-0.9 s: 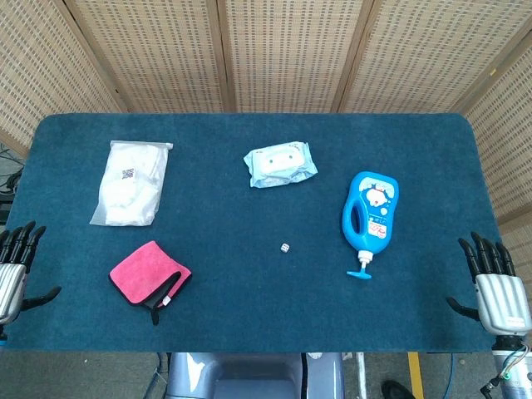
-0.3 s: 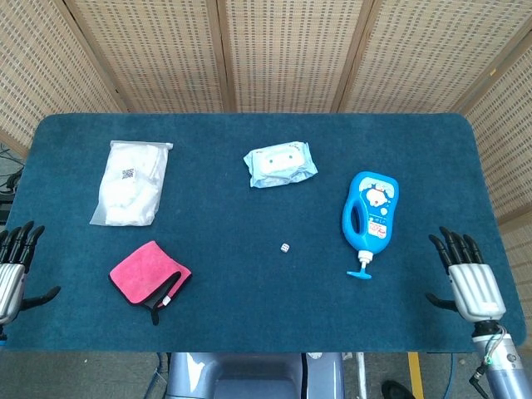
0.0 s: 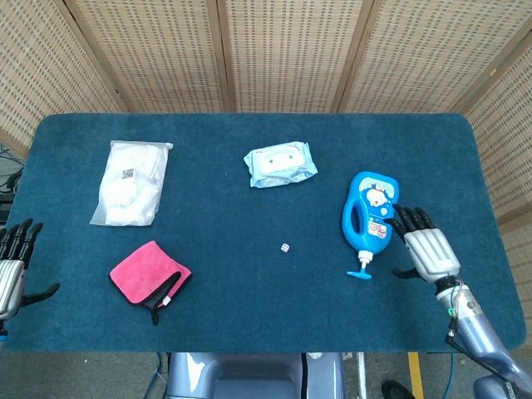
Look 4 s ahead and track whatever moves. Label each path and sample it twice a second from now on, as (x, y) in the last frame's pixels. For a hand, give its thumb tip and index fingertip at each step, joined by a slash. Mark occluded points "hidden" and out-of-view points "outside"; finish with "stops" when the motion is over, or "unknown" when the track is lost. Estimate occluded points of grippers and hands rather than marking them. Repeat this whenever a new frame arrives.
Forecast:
small white die: (285, 248) (285, 248) (285, 248) (285, 248) (285, 248) (284, 247) (278, 239) (279, 230) (268, 273)
right robot hand: (393, 271)/(385, 219) (328, 249)/(324, 224) (306, 253)/(302, 233) (292, 258)/(287, 241) (287, 255)/(283, 242) (285, 252)/(282, 242) (281, 245)/(277, 234) (284, 226)/(279, 208) (288, 227)/(273, 185)

